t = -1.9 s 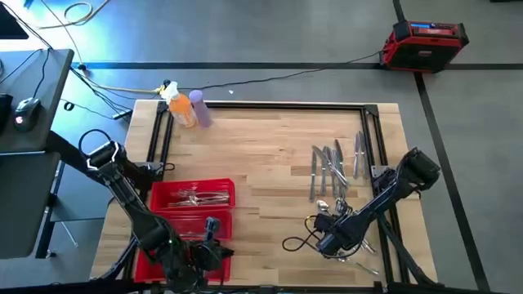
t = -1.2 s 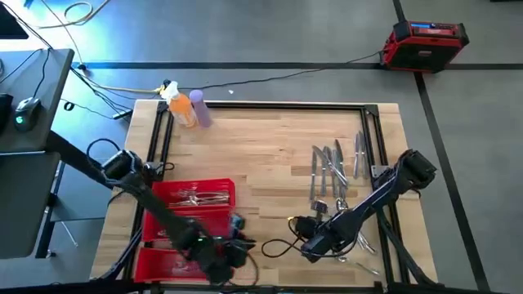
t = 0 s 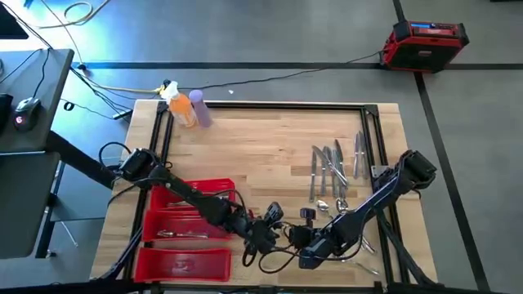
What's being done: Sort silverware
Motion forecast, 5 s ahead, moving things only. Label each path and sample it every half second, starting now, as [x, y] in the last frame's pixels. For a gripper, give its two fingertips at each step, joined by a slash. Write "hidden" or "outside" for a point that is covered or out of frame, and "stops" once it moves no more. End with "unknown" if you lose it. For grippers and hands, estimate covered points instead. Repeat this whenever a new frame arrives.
silver spoon: [305, 231] [305, 231] [305, 231] [304, 231] [302, 229] [294, 224] [269, 218] [241, 225] [212, 231] [205, 231] [203, 230]
left gripper: [286, 224]/[283, 234] [291, 226]/[287, 236] [291, 229]/[288, 236] [290, 232]/[287, 236] [288, 230]/[285, 233] [280, 224]/[278, 228] [255, 218]/[253, 222] [229, 225]/[226, 228] [202, 231]/[200, 234] stops
right gripper: [299, 233]/[301, 229] [299, 233]/[301, 229] [299, 233]/[301, 229] [298, 232]/[300, 229] [295, 231]/[297, 225] [295, 232]/[295, 220] [303, 232]/[301, 218] stops

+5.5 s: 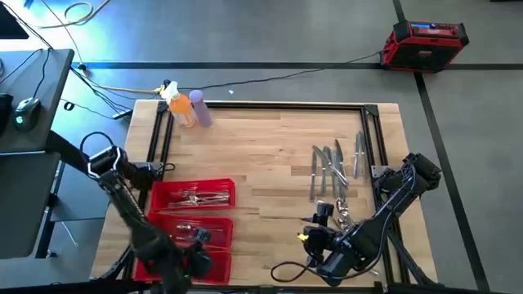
silver spoon: [335, 220] [335, 220] [335, 220] [335, 220] [334, 220] [312, 224] [302, 226] [304, 228] stops
left gripper: [204, 229]/[201, 234] [215, 226]/[212, 237] [218, 226]/[214, 239] [221, 238]/[216, 245] [224, 249]/[217, 250] [245, 249]/[240, 253] [265, 238]/[261, 248] [279, 227]/[278, 239] [287, 226]/[286, 237] [296, 226]/[294, 234] [292, 230]/[291, 234]
right gripper: [304, 231]/[300, 219] [304, 231]/[300, 219] [304, 231]/[300, 219] [314, 222]/[313, 214] [324, 212]/[327, 210] [303, 222]/[305, 219] [293, 225]/[296, 222] [295, 228]/[297, 225] [299, 232]/[300, 229] stops

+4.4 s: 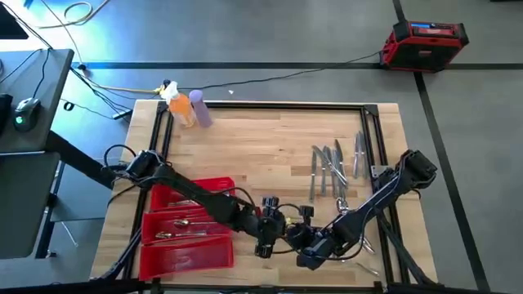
silver spoon: [307, 232] [307, 232] [287, 231] [232, 239] [199, 235] [189, 227] stops
silver spoon: [355, 262] [355, 262] [355, 262] [355, 262] [355, 262] [355, 262] [355, 262] hidden [355, 262] [355, 262] [339, 259]
left gripper: [296, 225]/[294, 234] [296, 229]/[294, 234] [279, 230]/[277, 234] [228, 240]/[226, 244] [198, 235]/[195, 239] [189, 226]/[186, 229] [185, 221]/[183, 228] [185, 220]/[185, 229] [192, 223]/[193, 233] stops
right gripper: [299, 233]/[301, 229] [298, 234]/[300, 227] [297, 234]/[296, 221] [301, 229]/[297, 217] [302, 228]/[297, 215] [302, 228]/[297, 215] [303, 230]/[299, 218] [318, 241]/[320, 231] [341, 258]/[347, 249] [347, 263]/[352, 256] [336, 259]/[338, 255]

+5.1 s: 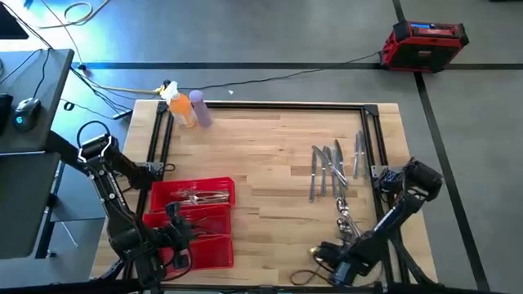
silver spoon: [335, 258] [275, 238] [235, 222] [207, 224] [206, 217] [203, 216] stops
left gripper: [195, 225]/[196, 235] [196, 225]/[197, 236] [197, 226]/[198, 237] [191, 230]/[192, 241] [184, 231]/[183, 246] [183, 232]/[182, 247] [185, 232]/[184, 246] [187, 235]/[186, 246] [188, 235]/[186, 246] stops
right gripper: [333, 258]/[335, 255] [271, 239]/[272, 236] [232, 223]/[232, 220] [200, 226]/[200, 222] [196, 220]/[196, 215] [197, 222]/[197, 214] [214, 227]/[213, 217] [289, 232]/[291, 223] [342, 225]/[352, 220] [345, 221]/[354, 215] [346, 218]/[350, 215]

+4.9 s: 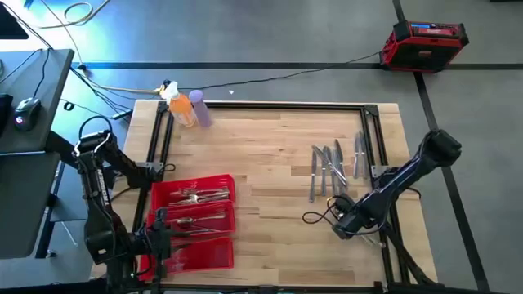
long silver spoon: [359, 225] [353, 219] [284, 224] [228, 222] [198, 220] stops
silver spoon: [355, 235] [349, 243] [349, 244] [349, 244] [349, 244] [349, 244] [349, 244] [349, 244] [349, 244] hidden hidden
left gripper: [190, 234]/[190, 245] [190, 234]/[190, 245] [190, 234]/[190, 245] [183, 244]/[180, 257] [179, 249]/[176, 262] [179, 249]/[176, 262] [180, 249]/[177, 262] [180, 249]/[178, 261] stops
right gripper: [347, 219]/[351, 216] [342, 214]/[346, 212] [274, 224]/[275, 220] [217, 223]/[217, 220] [189, 222]/[189, 218] [197, 225]/[196, 219] [204, 228]/[203, 219] [243, 244]/[244, 235] [313, 257]/[319, 250] [343, 241]/[350, 238] [332, 237]/[335, 235]

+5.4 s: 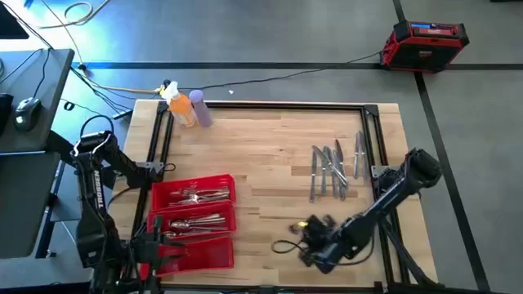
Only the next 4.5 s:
silver spoon: [311, 234] [227, 216] [206, 220] [201, 222] stops
silver table knife: [330, 166] [330, 166] [330, 166] [330, 166] [330, 166] [330, 166] [330, 166] [331, 166] [323, 169] [309, 171]
left gripper: [185, 244]/[183, 256] [179, 247]/[177, 260] [178, 250]/[175, 262] [178, 250]/[175, 262] [181, 249]/[179, 261] [191, 245]/[189, 257] [202, 240]/[202, 251] [203, 240]/[203, 251] [205, 239]/[204, 249] [208, 238]/[207, 247]
right gripper: [304, 232]/[306, 229] [220, 218]/[220, 215] [199, 221]/[199, 218] [196, 225]/[196, 216] [246, 229]/[247, 219] [289, 214]/[294, 206] [315, 183]/[326, 179] [326, 173]/[337, 171] [322, 174]/[327, 171] [309, 176]/[312, 172]

